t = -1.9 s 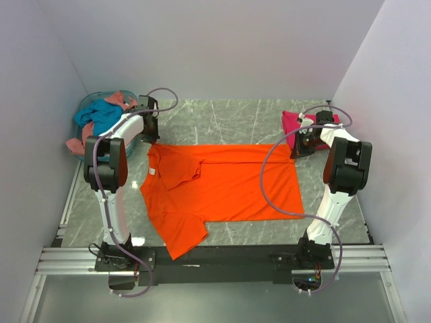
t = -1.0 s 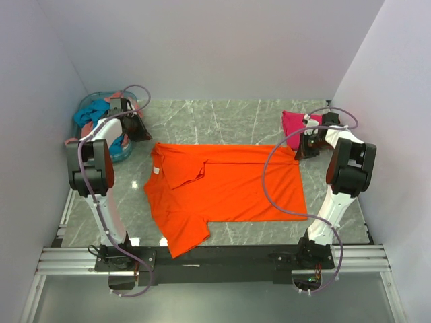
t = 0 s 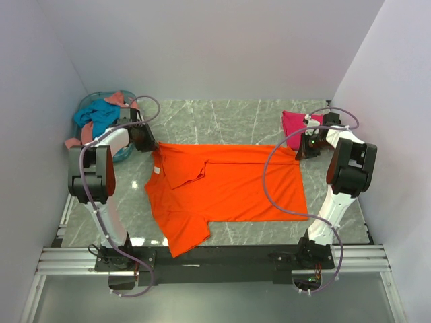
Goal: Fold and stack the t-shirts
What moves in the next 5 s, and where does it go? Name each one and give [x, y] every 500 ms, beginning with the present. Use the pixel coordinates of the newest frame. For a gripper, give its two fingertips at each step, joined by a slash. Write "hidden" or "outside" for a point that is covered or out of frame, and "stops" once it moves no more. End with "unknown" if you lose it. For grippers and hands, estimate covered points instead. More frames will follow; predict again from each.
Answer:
robot's left gripper: [156, 149]/[159, 148] [157, 152]/[161, 150] [149, 147]/[149, 147] [151, 150]/[152, 149] [147, 147]/[152, 144] [177, 170]/[186, 171] [189, 167]/[199, 172] [194, 169]/[200, 172] [200, 171]/[201, 172] [200, 171]/[206, 174] [154, 142]/[172, 139]

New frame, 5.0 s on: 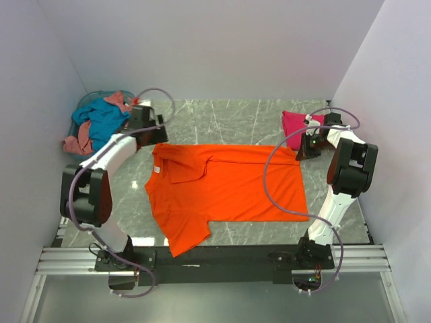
robot's left gripper: [151, 141]/[167, 138] [152, 150]/[161, 146] [143, 145]/[150, 140] [150, 151]/[156, 147] [153, 151]/[155, 150] [157, 150]/[157, 150] [150, 149]/[150, 149] [146, 149]/[146, 149] [147, 142]/[151, 140] [151, 141]/[156, 138] [157, 143]/[157, 143]

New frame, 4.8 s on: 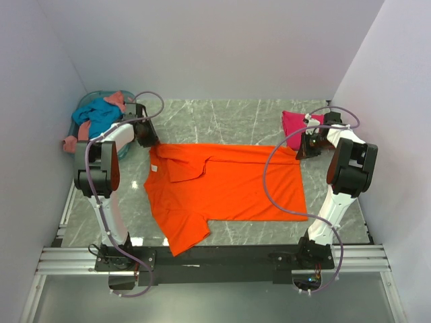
orange t-shirt: [219, 188] [219, 187] [219, 187] [219, 187] [219, 187] [219, 187] [215, 188] [211, 188] stops
robot's left gripper: [156, 144]/[160, 143] [154, 144]/[154, 144] [153, 139]/[157, 137] [139, 120]/[152, 116] [160, 154]/[171, 150] [158, 156]/[164, 153] [148, 156]/[154, 153] [143, 163]/[148, 160] [141, 146]/[153, 140] [159, 140]/[159, 140] [165, 153]/[165, 153]
robot's right gripper: [297, 158]/[297, 158] [297, 159]/[297, 159] [297, 159]/[297, 159] [294, 153]/[301, 152] [290, 153]/[296, 151] [286, 152]/[293, 151] [284, 148]/[288, 147] [275, 142]/[277, 141] [277, 143]/[279, 142] [258, 141]/[258, 141] [266, 154]/[266, 154]

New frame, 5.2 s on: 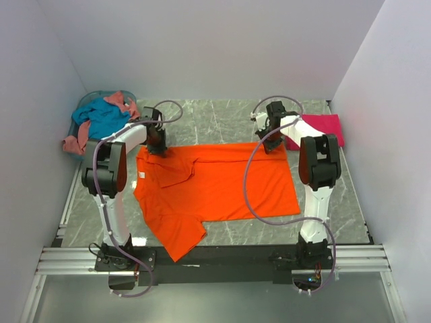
orange t-shirt: [209, 188] [210, 180] [205, 167] stops
robot's left gripper: [166, 156]/[166, 156] [168, 148]/[168, 148] [164, 135]/[164, 135] [165, 114]/[173, 113] [137, 150]/[153, 143] [161, 218]/[167, 209] [158, 233]/[165, 225] [160, 230]/[165, 224] [166, 227]/[166, 227] [165, 221]/[165, 221] [166, 214]/[166, 214]
robot's right gripper: [266, 153]/[266, 153] [265, 145]/[265, 145] [265, 130]/[265, 130] [266, 120]/[266, 120] [258, 170]/[266, 151] [262, 188]/[268, 172] [264, 187]/[270, 172] [265, 187]/[272, 173] [269, 188]/[275, 174] [292, 200]/[293, 187] [286, 200]/[285, 190]

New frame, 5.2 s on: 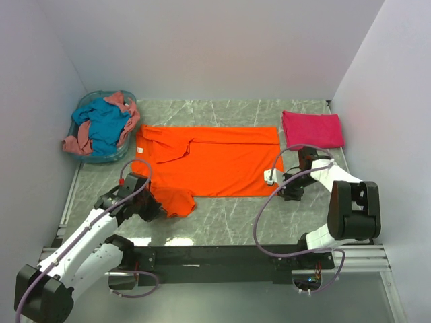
orange t-shirt: [205, 165] [206, 164] [207, 162] [207, 160] [207, 157] [207, 155] [208, 154] stops
robot's left gripper: [166, 212]/[166, 212] [165, 202]/[165, 202] [164, 191]/[164, 191] [160, 174]/[160, 174] [160, 158]/[160, 158] [160, 150]/[160, 150] [162, 141]/[162, 141] [164, 132]/[164, 132] [165, 130]/[165, 130] stops
robot's right gripper: [285, 200]/[284, 191] [283, 193]/[283, 193] [281, 181]/[281, 181] [281, 176]/[281, 176] [282, 175]/[282, 175] [282, 169]/[282, 169] [281, 163]/[281, 163] stops

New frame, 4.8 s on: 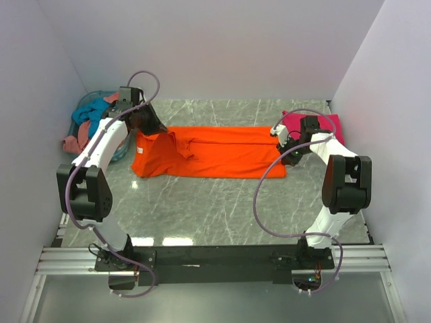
robot's left gripper: [167, 130]/[167, 130] [168, 128]/[168, 128] [166, 124]/[166, 124] [162, 123]/[162, 123] [162, 123]/[162, 123] [162, 123]/[162, 123] [165, 125]/[165, 125] [169, 125]/[169, 125] [174, 119]/[174, 119] stops
robot's right gripper: [283, 163]/[283, 163] [283, 163]/[283, 163] [283, 161]/[283, 161] [283, 156]/[283, 156] [281, 155]/[281, 155] [281, 155]/[281, 155] [278, 157]/[284, 151] [276, 148]/[282, 142] [275, 152]/[281, 145] stops

